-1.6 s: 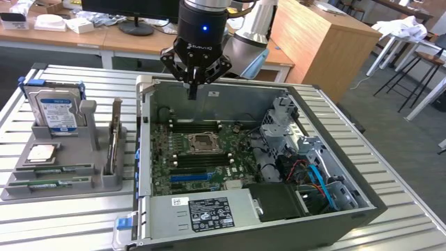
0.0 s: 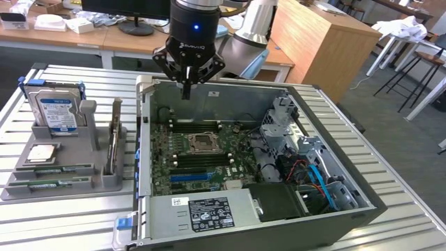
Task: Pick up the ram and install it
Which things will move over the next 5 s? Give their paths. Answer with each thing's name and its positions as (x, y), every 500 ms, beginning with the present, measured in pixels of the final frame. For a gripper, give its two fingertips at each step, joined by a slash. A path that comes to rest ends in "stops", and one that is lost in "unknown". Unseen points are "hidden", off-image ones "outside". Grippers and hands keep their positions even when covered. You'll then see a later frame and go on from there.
gripper: (186, 97)/(185, 97) (180, 97)/(180, 97) (174, 96)/(174, 96) (168, 96)/(168, 96) (161, 96)/(161, 96) (154, 96)/(154, 96) (147, 96)/(147, 96) (138, 95)/(138, 95) (130, 95)/(130, 95) (121, 95)/(121, 95) (114, 95)/(113, 95)

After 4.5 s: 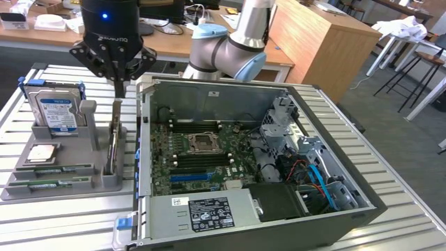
gripper: (121, 95)/(121, 95) (114, 95)/(113, 95) (106, 94)/(106, 94) (97, 94)/(97, 94) (87, 94)/(87, 94) (78, 94)/(78, 94) (68, 94)/(68, 94) (60, 93)/(60, 93) (53, 93)/(53, 93) (45, 93)/(45, 93) (37, 93)/(37, 93)

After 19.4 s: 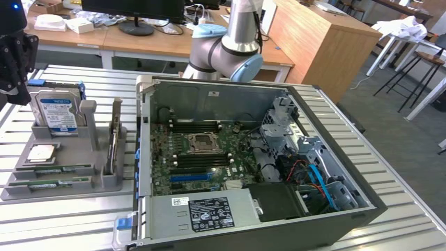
gripper: (21, 102)/(21, 102) (21, 102)/(21, 102) (21, 102)/(21, 102) (21, 102)/(21, 102) (21, 103)/(21, 103) (21, 103)/(21, 103) (21, 103)/(21, 103) (25, 103)/(25, 103) (29, 103)/(29, 103) stops

